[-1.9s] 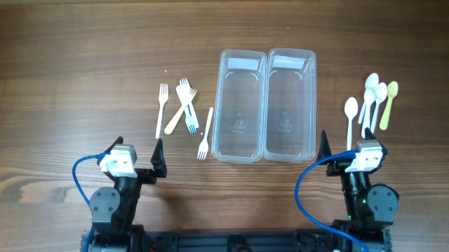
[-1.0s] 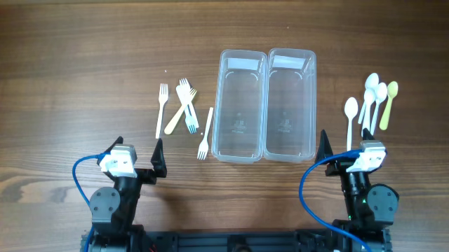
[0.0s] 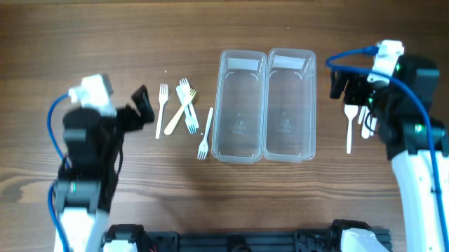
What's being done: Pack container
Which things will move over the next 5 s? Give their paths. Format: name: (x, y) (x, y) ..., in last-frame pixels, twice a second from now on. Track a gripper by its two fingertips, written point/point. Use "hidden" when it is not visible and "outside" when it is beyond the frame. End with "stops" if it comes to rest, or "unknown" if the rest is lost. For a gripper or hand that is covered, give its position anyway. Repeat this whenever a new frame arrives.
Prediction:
white plastic spoon: (350, 123) (350, 123) (350, 123) (350, 123) (350, 123) (349, 127) (321, 115) (287, 99) (278, 98) (276, 101) (273, 104)
robot's left gripper: (106, 96)/(144, 88) (107, 82)/(142, 72) stops
robot's right gripper: (333, 70)/(372, 73) (326, 86)/(362, 90) (340, 115)/(365, 125) (340, 120)/(359, 127) (342, 119)/(356, 125) (347, 127)/(348, 128) (347, 65)/(347, 65) (280, 93)/(281, 93) (305, 67)/(319, 69) (367, 98)/(381, 107) (366, 107)/(379, 113)

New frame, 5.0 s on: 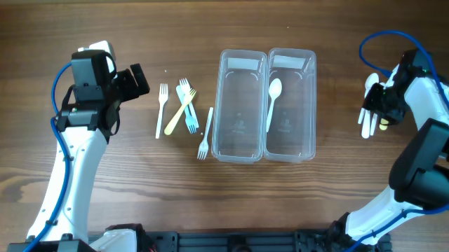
wide-handled white plastic spoon: (368, 113) (368, 113) (368, 113) (361, 96) (342, 89) (304, 99) (296, 101) stops
white plastic spoon: (367, 97) (368, 97) (368, 97) (353, 93) (344, 90) hidden (344, 90) stops
white plastic spoon: (377, 106) (377, 106) (377, 106) (379, 109) (380, 110) (380, 110) (380, 110) (380, 110) (378, 109) (373, 107) (367, 105)
robot's right gripper: (366, 107)/(379, 113) (365, 110)/(374, 114) (364, 115)/(369, 117) (358, 121)/(360, 122) (335, 82)/(335, 83) (287, 92)/(299, 94) (354, 66)/(371, 77) (381, 104)/(397, 115) (374, 100)/(387, 108) (371, 106)/(380, 111) (367, 112)/(368, 112)

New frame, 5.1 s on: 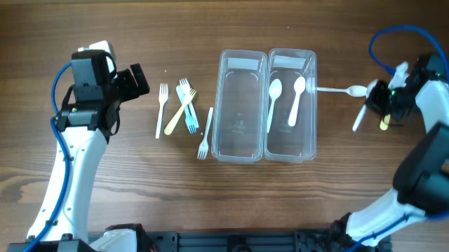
white plastic spoon: (366, 104) (317, 92) (283, 98) stops
yellow plastic spoon: (389, 105) (389, 105) (389, 105) (389, 105) (389, 105) (375, 103) (340, 98) (304, 93) (281, 94) (278, 105) (277, 107)
robot's right gripper: (366, 102)/(366, 102) (302, 77)/(303, 77) (299, 57)/(315, 58) (412, 75)/(430, 85) (393, 100)/(406, 107) (389, 101)/(404, 109) (390, 109)/(391, 110) (343, 52)/(344, 52) (273, 95)/(280, 95) (364, 58)/(377, 66) (338, 74)/(343, 90)

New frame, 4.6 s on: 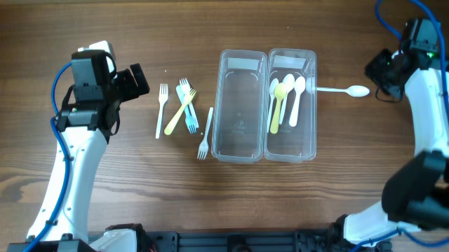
white plastic spoon: (344, 90) (344, 90) (344, 90) (344, 90) (348, 94) (352, 97) (355, 99) (359, 97) (335, 85) (292, 98) (283, 106)
robot's right gripper: (370, 71)/(378, 80) (338, 73)/(342, 89) (341, 85)/(345, 99) (347, 84)/(350, 98) (337, 85)/(338, 98) (338, 98)/(341, 108) (350, 99)/(352, 106) (355, 97)/(356, 98) (359, 41)/(359, 42) (279, 83)/(280, 83) (273, 92)/(289, 94)

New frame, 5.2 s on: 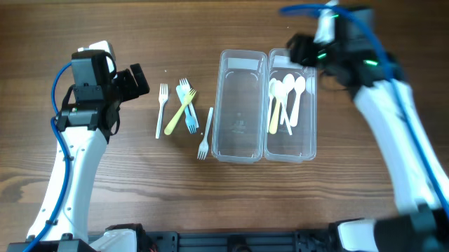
white plastic fork: (161, 110) (161, 110) (161, 110) (161, 110) (161, 110) (161, 110) (169, 105) (205, 82) (232, 78) (242, 96) (248, 100)
robot's left gripper: (105, 83)/(140, 73) (108, 82)/(143, 72) (118, 84)/(148, 68) (129, 88)/(161, 78) (146, 97)/(175, 96) (152, 107)/(172, 110) (163, 108)/(163, 108) (173, 55)/(173, 55) (240, 72)/(240, 72) (232, 80)/(249, 83) (167, 91)/(183, 93)
robot's right gripper: (297, 36)/(321, 40) (385, 58)/(412, 79) (360, 68)/(383, 89) stops

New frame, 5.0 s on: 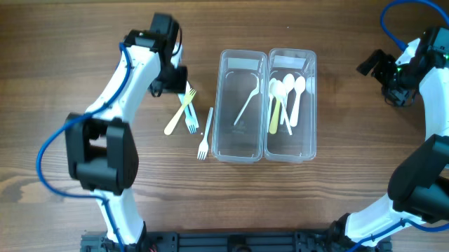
yellow plastic fork: (180, 111) (180, 111) (180, 111) (205, 105) (230, 98) (244, 98) (227, 97) stops
white plastic fork: (189, 102) (189, 102) (189, 102) (188, 103) (186, 103) (184, 104) (184, 104) (184, 104) (184, 104) (187, 104) (192, 77)
robot's left gripper: (167, 91)/(183, 93) (170, 107)/(180, 110) (178, 112)/(186, 116) (180, 119)/(181, 120) (207, 73)/(208, 74) (241, 96)/(247, 97) (207, 91)/(228, 90) (184, 103)/(193, 95) (184, 102)/(193, 96) (182, 105)/(191, 99) (187, 96)/(188, 96)

